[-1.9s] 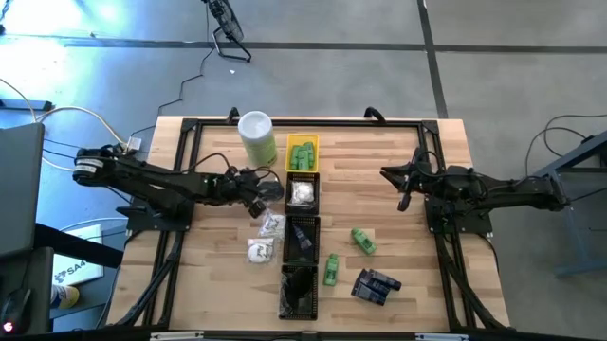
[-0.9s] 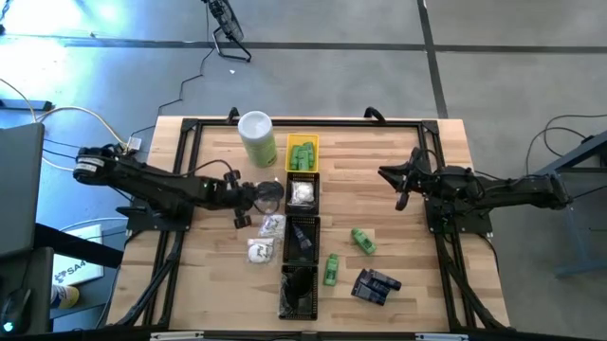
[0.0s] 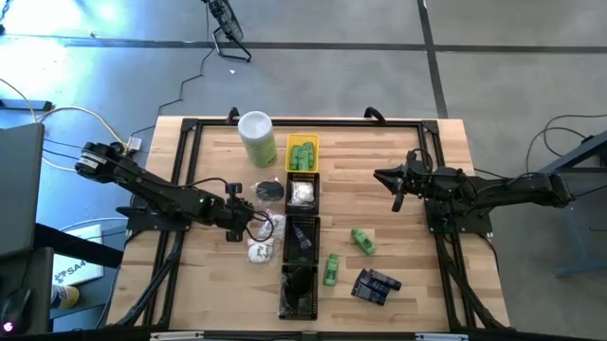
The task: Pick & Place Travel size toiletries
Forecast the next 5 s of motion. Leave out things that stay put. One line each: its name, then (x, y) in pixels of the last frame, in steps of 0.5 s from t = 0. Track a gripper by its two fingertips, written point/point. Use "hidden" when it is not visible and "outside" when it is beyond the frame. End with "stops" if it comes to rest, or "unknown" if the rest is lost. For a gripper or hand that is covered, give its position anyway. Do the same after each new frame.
robot's left gripper: (251, 208)/(251, 212) (250, 205)/(249, 220) (251, 200)/(250, 216) (256, 199)/(254, 214) (258, 191)/(259, 206) (262, 190)/(262, 205) (262, 194)/(262, 203) (262, 198)/(262, 203) (262, 200)/(262, 200) (258, 198)/(258, 198) (258, 191)/(258, 191)

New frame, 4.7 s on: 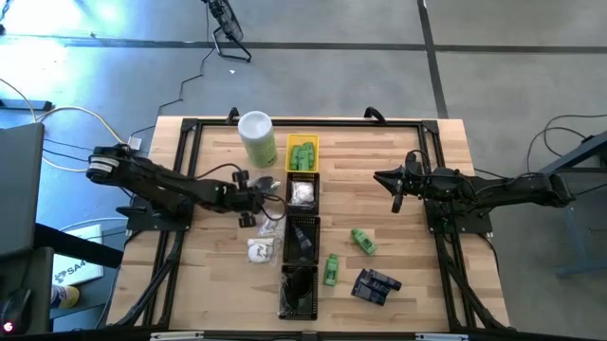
black round item in clear plastic bag: (265, 187) (260, 187) (263, 182) (267, 200) (268, 212) (270, 225) (270, 229) stops
robot's left gripper: (258, 196)/(258, 196) (260, 189)/(260, 189) (271, 186)/(271, 186) (279, 200)/(279, 200) (284, 214)/(284, 214) (281, 218)/(281, 218) (278, 207)/(282, 218) (276, 203)/(284, 219) (250, 196)/(258, 211) (229, 195)/(236, 204) (230, 197)/(233, 200)

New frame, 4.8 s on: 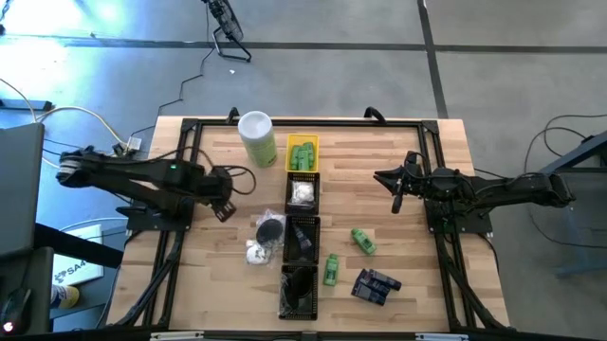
robot's left gripper: (223, 195)/(228, 201) (240, 203)/(242, 205) (239, 205)/(242, 208) (237, 207)/(244, 214) (236, 206)/(246, 214) (240, 212)/(248, 220) (247, 221)/(252, 224) (248, 219)/(253, 222) (251, 219)/(256, 222) (254, 226)/(261, 230) (259, 227)/(266, 232)

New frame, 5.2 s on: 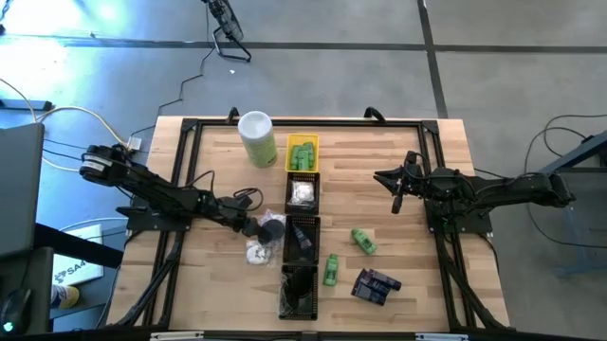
black round item in clear plastic bag: (272, 230) (272, 233) (271, 235) (273, 237) (274, 236) (274, 230) (273, 225) (288, 236) (299, 262) (300, 282) (298, 288)
robot's left gripper: (260, 228)/(267, 233) (261, 229)/(267, 233) (262, 231)/(265, 233) (264, 236)/(264, 236) (266, 237)/(266, 237) (261, 233)/(261, 233) (261, 225)/(261, 225) (274, 227)/(274, 227) (291, 261)/(291, 261) (296, 285)/(296, 285) (293, 295)/(293, 295)
robot's right gripper: (374, 176)/(374, 173) (374, 176)/(374, 173) (374, 176)/(374, 173) (374, 176)/(374, 173) (374, 176)/(374, 173) (374, 176)/(374, 173) (374, 176)/(374, 173) (374, 176)/(374, 173) (374, 176)/(374, 173) (373, 182)/(374, 180) (372, 188)/(373, 185)

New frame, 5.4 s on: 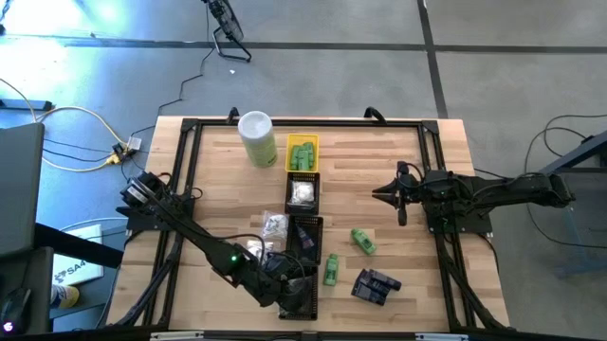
robot's left gripper: (292, 293)/(293, 294) (289, 288)/(293, 291) (298, 274)/(302, 278) (326, 218)/(329, 224) (327, 197)/(329, 202) (328, 185)/(330, 190) (331, 179)/(333, 185) (326, 183)/(327, 189) (310, 183)/(311, 189) (291, 190)/(291, 196) (277, 199)/(277, 205)
robot's right gripper: (372, 195)/(372, 192) (372, 195)/(372, 192) (372, 195)/(372, 192) (372, 193)/(372, 190) (372, 185)/(373, 182) (372, 184)/(373, 181) (372, 184)/(373, 181) (372, 183)/(373, 180) (372, 181)/(373, 178) stops

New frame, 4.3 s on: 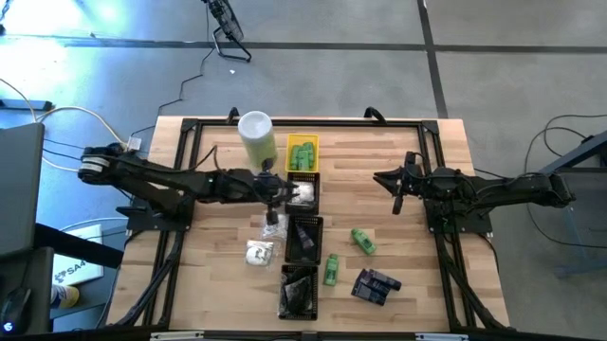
robot's left gripper: (299, 187)/(300, 194) (283, 195)/(283, 202) (276, 199)/(276, 206) (276, 199)/(276, 206) (276, 199)/(276, 205) (276, 199)/(276, 206) (276, 199)/(276, 206) (275, 197)/(275, 204) (274, 200)/(274, 207) (275, 202)/(275, 209) (280, 200)/(280, 208)

